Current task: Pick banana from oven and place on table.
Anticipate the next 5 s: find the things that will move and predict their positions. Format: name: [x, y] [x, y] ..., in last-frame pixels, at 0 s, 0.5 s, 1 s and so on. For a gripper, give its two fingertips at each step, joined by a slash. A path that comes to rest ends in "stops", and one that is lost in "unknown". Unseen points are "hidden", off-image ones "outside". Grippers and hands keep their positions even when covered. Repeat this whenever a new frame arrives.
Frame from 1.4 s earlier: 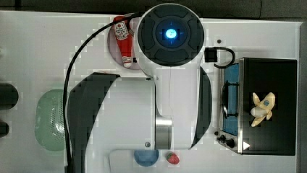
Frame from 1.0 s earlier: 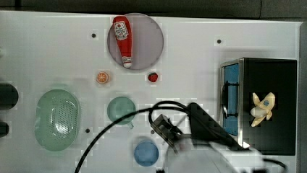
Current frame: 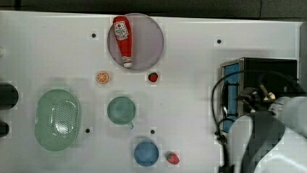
peeled toy banana: [263, 109] [263, 109] [263, 109] [263, 101] [281, 86] [294, 73] hidden hidden hidden hidden hidden
gripper: [262, 125]/[246, 101] [285, 128]/[268, 107] [277, 131]/[263, 111] [269, 118]/[263, 109] [286, 106]/[277, 98] [292, 89]/[279, 81] [196, 68]/[185, 61] [160, 96]/[151, 91] [167, 105]/[160, 101] [169, 109]/[158, 101] [171, 102]/[154, 88]

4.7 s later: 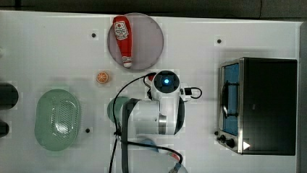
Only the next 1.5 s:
gripper: [171, 111]/[156, 100] [173, 88]/[153, 74] [190, 101]/[161, 78] [197, 127]/[171, 99]

